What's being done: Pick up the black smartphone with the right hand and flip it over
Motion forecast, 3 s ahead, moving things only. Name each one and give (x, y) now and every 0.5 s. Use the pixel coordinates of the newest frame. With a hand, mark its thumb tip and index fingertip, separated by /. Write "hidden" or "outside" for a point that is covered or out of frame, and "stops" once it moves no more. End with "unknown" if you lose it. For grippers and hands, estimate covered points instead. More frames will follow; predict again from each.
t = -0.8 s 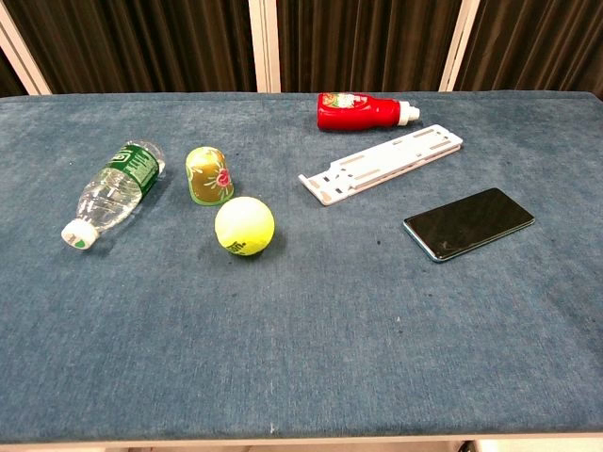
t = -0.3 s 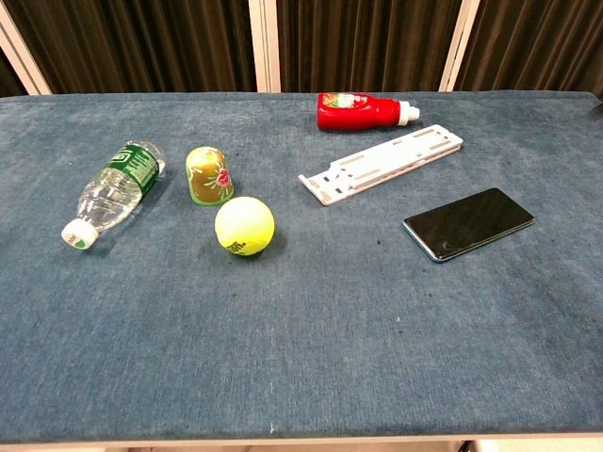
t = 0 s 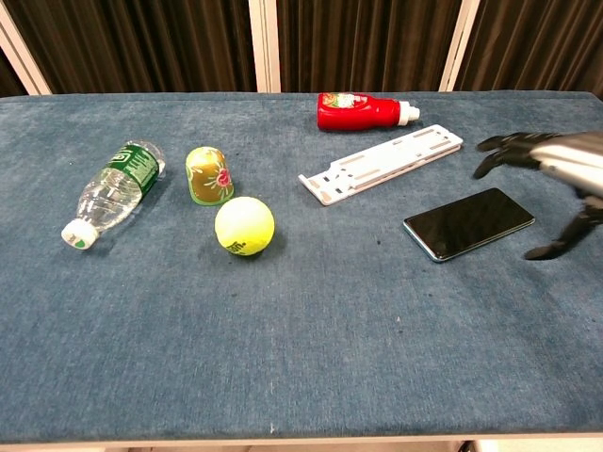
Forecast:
black smartphone with teal back: (468, 223) (468, 223) (465, 216) (465, 214) (463, 211) (450, 205) (437, 203)
right robot hand: (527, 256)/(476, 176) (498, 252)/(459, 194) (484, 236)/(448, 203) (488, 215)/(452, 209) (480, 201)/(445, 196) (469, 188)/(433, 169) (471, 180)/(433, 153)

